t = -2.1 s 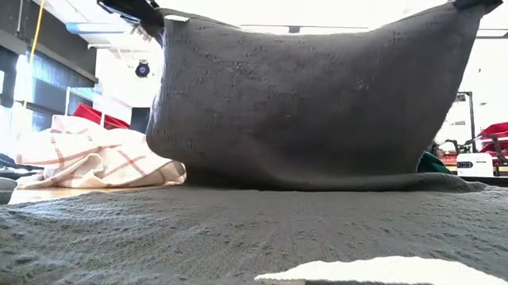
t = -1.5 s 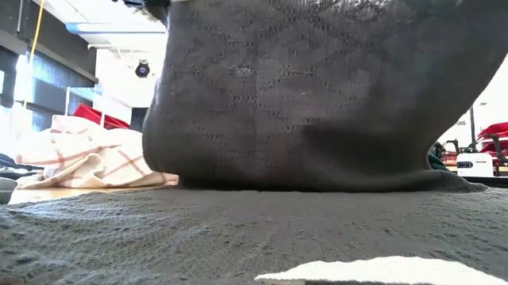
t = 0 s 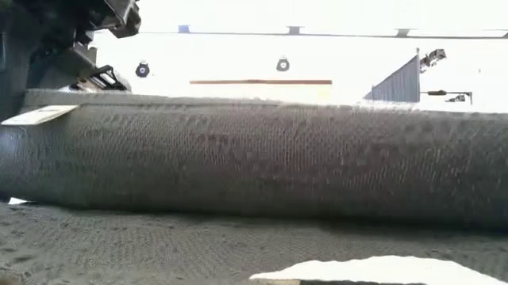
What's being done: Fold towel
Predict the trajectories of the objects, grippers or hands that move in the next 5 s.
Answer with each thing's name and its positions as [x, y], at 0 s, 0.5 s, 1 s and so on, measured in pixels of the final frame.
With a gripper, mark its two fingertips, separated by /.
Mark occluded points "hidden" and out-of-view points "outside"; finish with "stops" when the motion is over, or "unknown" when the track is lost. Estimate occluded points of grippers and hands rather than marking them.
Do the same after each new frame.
dark gray textured towel: [251, 190] [256, 218] [258, 229] stops
robot's left gripper: [12, 99]/[6, 96] outside [97, 124]/[84, 121] [107, 205]/[106, 205] [139, 139]/[139, 139] [226, 16]/[226, 16] [246, 33]/[246, 33] [224, 86]/[223, 86] [219, 102]/[218, 98] [214, 98]/[210, 92] [206, 101]/[200, 94]
robot's right gripper: outside outside outside outside outside outside [447, 39]/[447, 39] [422, 70]/[422, 70] [447, 139]/[442, 141] [469, 162]/[457, 164] [450, 171]/[439, 170]

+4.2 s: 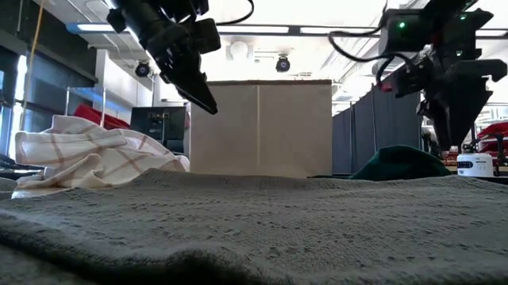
dark gray textured towel: [258, 229] [258, 229] [258, 229] [257, 229] [256, 229] [256, 226] [268, 208] [286, 183] [286, 163] [260, 167] [237, 184]
robot's left gripper: [218, 101]/[216, 96] [208, 100]/[203, 93] [206, 101]/[200, 95] [206, 101]/[199, 95] [173, 166]/[169, 170] [174, 175]/[171, 178] [178, 155]/[178, 156] [164, 121]/[164, 121] [141, 100]/[140, 100] [87, 70]/[85, 69] [47, 112]/[28, 105]
robot's right gripper: [455, 144]/[446, 147] [478, 176]/[465, 175] [452, 179]/[439, 178] [452, 189]/[451, 189] [440, 189]/[440, 189] [440, 189]/[440, 189] [433, 166]/[433, 166] [474, 103]/[474, 103] outside outside outside

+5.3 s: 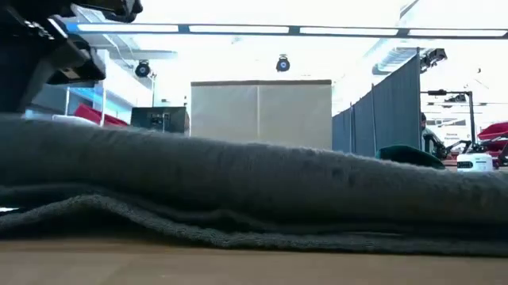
dark gray textured towel: [233, 192] [237, 196] [238, 195] [266, 191] [279, 188] [279, 188] [281, 188] [287, 188] [300, 187] [335, 176] [345, 150]
robot's left gripper: [7, 106]/outside [132, 92]/[123, 88] [138, 198]/[138, 199] [194, 163]/[194, 163] [187, 66]/[187, 66] [88, 44]/[88, 44] outside [51, 97]/[51, 97] [151, 73]/[142, 70] [173, 177]/[165, 182] [184, 182]/[178, 187]
robot's right gripper: outside outside outside [485, 158]/[485, 158] outside outside outside outside outside [488, 71]/[490, 72] [319, 51]/[320, 52]

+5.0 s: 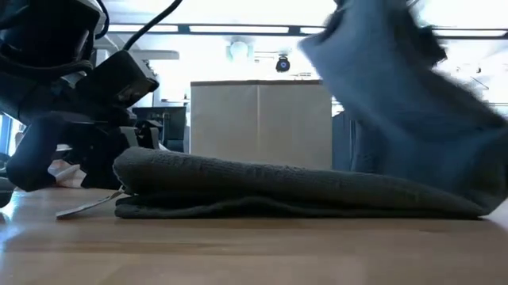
dark gray textured towel: [345, 150] [320, 165] [296, 180] [276, 185] [267, 184] [265, 185] [262, 187] [259, 188] [257, 190] stops
robot's left gripper: [184, 182]/[178, 187] [186, 180]/[180, 186] [187, 180]/[180, 186] [183, 153]/[179, 158] [169, 78]/[167, 77] [209, 126]/[208, 128] [204, 163]/[202, 166] [195, 102]/[190, 99] [141, 176]/[135, 177] [140, 108]/[133, 106] [194, 41]/[192, 37]
robot's right gripper: [319, 51]/[320, 52] [226, 95]/[227, 96] [213, 94]/[220, 105] [215, 45]/[233, 77] [273, 2]/[284, 27] [299, 134]/[301, 136] [305, 189]/[305, 189] [282, 114]/[282, 114] [275, 159]/[275, 159] [281, 147]/[281, 147] [353, 4]/[353, 4]

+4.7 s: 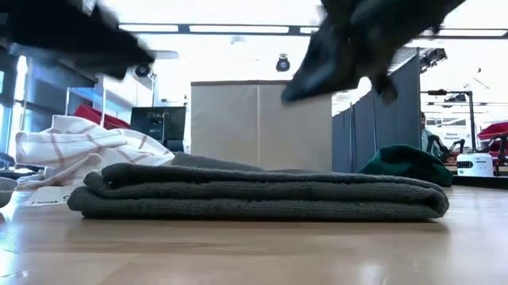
dark gray textured towel: [254, 192] [254, 192] [254, 192] [254, 192] [254, 192] [254, 192] [254, 192] [246, 192] [247, 186] [263, 170] [113, 191]
robot's left gripper: [154, 38]/[147, 33] [207, 53]/[205, 49] [210, 69]/[209, 62] [188, 29]/[188, 28] [132, 76]/[133, 76] [154, 135]/[173, 128] [160, 151]/[195, 140] [132, 179]/[167, 177] [151, 189]/[155, 189] [190, 100]/[197, 96] outside
robot's right gripper: [284, 98]/[284, 98] outside outside [415, 34]/[415, 34] [479, 13]/[479, 13] outside outside outside outside outside outside

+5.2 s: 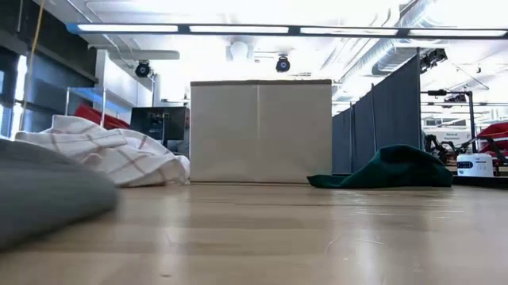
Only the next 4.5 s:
dark gray textured towel: [38, 192] [28, 169] [18, 161] [8, 171] [4, 174] [5, 173] [13, 168] [28, 166] [26, 163] [26, 161]
gray towel with white stitching: hidden hidden hidden [6, 197] [6, 197] [6, 198] [16, 202] [36, 204] [38, 201] [40, 200]
robot's left gripper: outside outside outside outside outside outside outside outside [31, 5]/[31, 5] outside

